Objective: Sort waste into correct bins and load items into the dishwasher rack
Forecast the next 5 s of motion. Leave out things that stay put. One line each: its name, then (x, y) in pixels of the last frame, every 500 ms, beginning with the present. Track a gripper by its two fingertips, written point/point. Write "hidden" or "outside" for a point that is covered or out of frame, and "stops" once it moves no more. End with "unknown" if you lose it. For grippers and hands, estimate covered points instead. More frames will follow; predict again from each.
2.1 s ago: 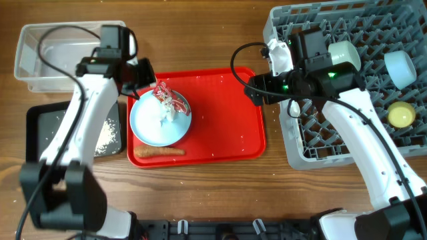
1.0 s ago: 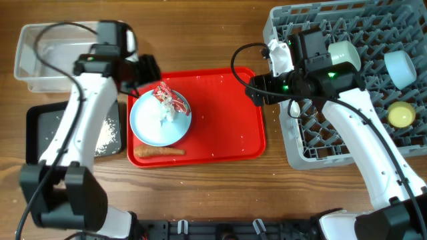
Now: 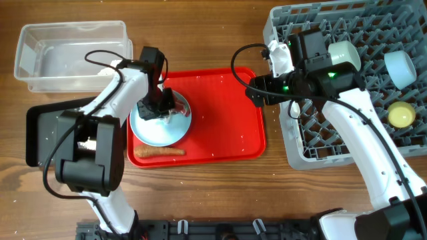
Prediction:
crumpled white napkin: (164, 113) (109, 69) (109, 69) (109, 69) (109, 69) (109, 69) hidden (109, 69) hidden hidden (109, 69)
red candy wrapper: (171, 103) (167, 105) (167, 105) (167, 105) (167, 106) (167, 107) (151, 91) (119, 61) (107, 55) (105, 57) (104, 58)
robot's left gripper: (166, 116)/(166, 116) (108, 47)/(109, 46) (110, 65)/(124, 56) (154, 105)/(171, 95) (154, 110)/(171, 95) (162, 106)/(165, 103) (157, 90)/(157, 90) (80, 52)/(85, 48) (107, 70)/(119, 60) (140, 98)/(151, 92) (183, 115)/(190, 114)
robot's right gripper: (247, 93)/(272, 86) (247, 93)/(273, 87) (248, 93)/(273, 86) (248, 93)/(274, 87) (248, 93)/(274, 87) (248, 94)/(274, 88) (248, 94)/(274, 88) (248, 94)/(274, 88) (248, 94)/(274, 88) (249, 94)/(274, 89) (262, 105)/(287, 103)

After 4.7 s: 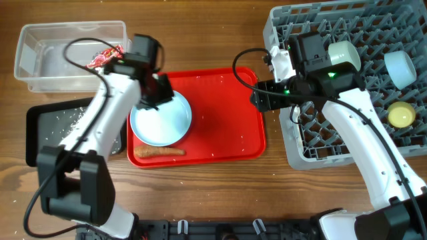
light blue plate: (161, 117) (169, 118) (178, 117) (187, 115) (194, 114) (194, 114) (193, 115) (220, 94) (293, 39) (326, 29) (315, 43)
robot's left gripper: (162, 102)/(171, 99) (186, 120)/(190, 120) (220, 112)/(222, 112) (188, 96)/(193, 94) (118, 102)/(132, 95) stops
robot's right gripper: (252, 100)/(276, 96) (264, 106)/(289, 104) (264, 106)/(289, 104) (256, 94)/(287, 91) (222, 101)/(246, 97) (213, 113)/(228, 111) (218, 115)/(219, 115) (234, 94)/(234, 94) (344, 23)/(345, 23) (348, 37)/(348, 37) (296, 55)/(318, 47)

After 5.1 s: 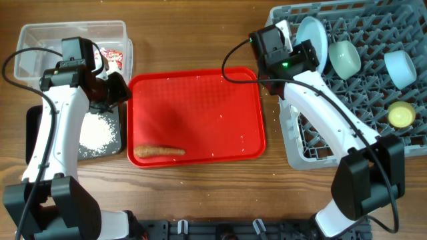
carrot: (159, 151) (159, 151) (159, 151) (159, 151) (159, 151) (158, 145) (154, 131) (106, 122) (71, 135) (74, 141) (74, 141)
robot's left gripper: (117, 101)/(131, 94) (120, 109)/(134, 100) (152, 140)/(166, 125) (156, 158)/(166, 142) (153, 159)/(162, 145) (155, 150)/(159, 144) (152, 138)/(155, 134) (83, 119)/(85, 113) (69, 141)/(71, 131) (72, 134)/(75, 119) (130, 119)/(161, 107)
robot's right gripper: (289, 61)/(314, 50) (273, 66)/(296, 60) (268, 83)/(294, 78) (271, 87)/(297, 82) (271, 89)/(298, 84) (272, 90)/(298, 86) (272, 90)/(298, 86) (272, 90)/(298, 86) (272, 90)/(298, 86) (268, 90)/(295, 85) (266, 88)/(298, 88)

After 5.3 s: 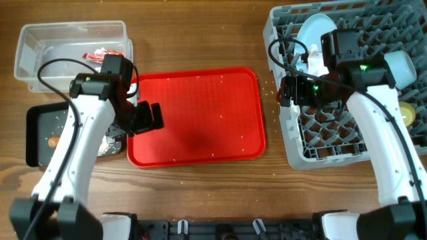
robot's left gripper: (128, 136)/(161, 127) (105, 141)/(147, 140) (91, 147)/(135, 144) (91, 147)/(135, 144) (91, 147)/(135, 144) (91, 147)/(135, 144) (91, 147)/(135, 144) (91, 147)/(135, 144) (91, 147)/(135, 144) (89, 148)/(133, 144) (99, 137)/(134, 130)
robot's right gripper: (278, 98)/(311, 100) (293, 120)/(329, 120) (292, 121)/(328, 121) (285, 124)/(318, 125) (293, 114)/(329, 114) (312, 114)/(356, 108) (304, 120)/(343, 115) (298, 125)/(335, 121) stops

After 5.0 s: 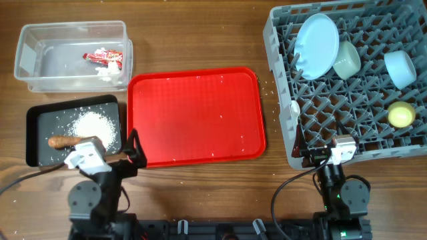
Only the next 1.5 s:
robot's left gripper: (99, 137)/(134, 130) (109, 128)/(142, 124) stops

